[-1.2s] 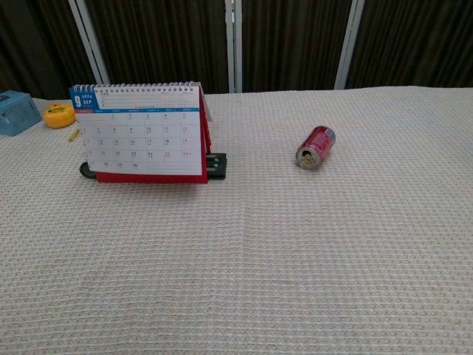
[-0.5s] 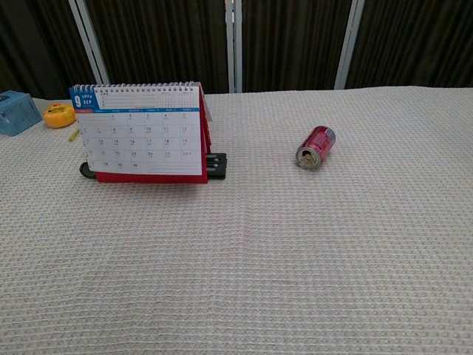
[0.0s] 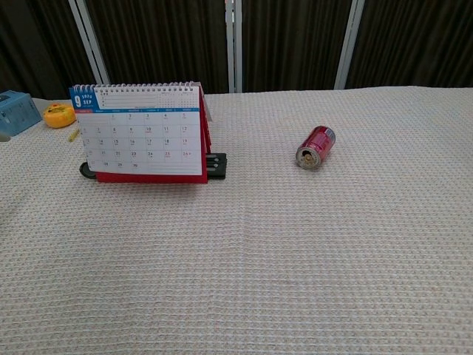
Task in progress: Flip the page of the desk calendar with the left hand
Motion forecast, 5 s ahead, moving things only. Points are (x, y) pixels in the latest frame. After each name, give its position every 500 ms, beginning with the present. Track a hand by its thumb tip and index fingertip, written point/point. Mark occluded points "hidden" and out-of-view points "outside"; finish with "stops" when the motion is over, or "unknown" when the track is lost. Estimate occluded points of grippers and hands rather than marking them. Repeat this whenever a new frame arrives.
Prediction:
September calendar page: (139, 132) (139, 132) (139, 132) (139, 132) (139, 129) (135, 87) (122, 34) (135, 44) (142, 74) hidden hidden
left robot hand: (0, 194)/(10, 138) (23, 204)/(59, 148) (45, 212)/(78, 160) (58, 217)/(90, 166) (72, 203)/(102, 160) (92, 180)/(124, 135) (92, 104)/(131, 32) (104, 137)/(132, 60) (96, 133)/(124, 66) (56, 133)/(78, 65) (0, 129)/(13, 58)

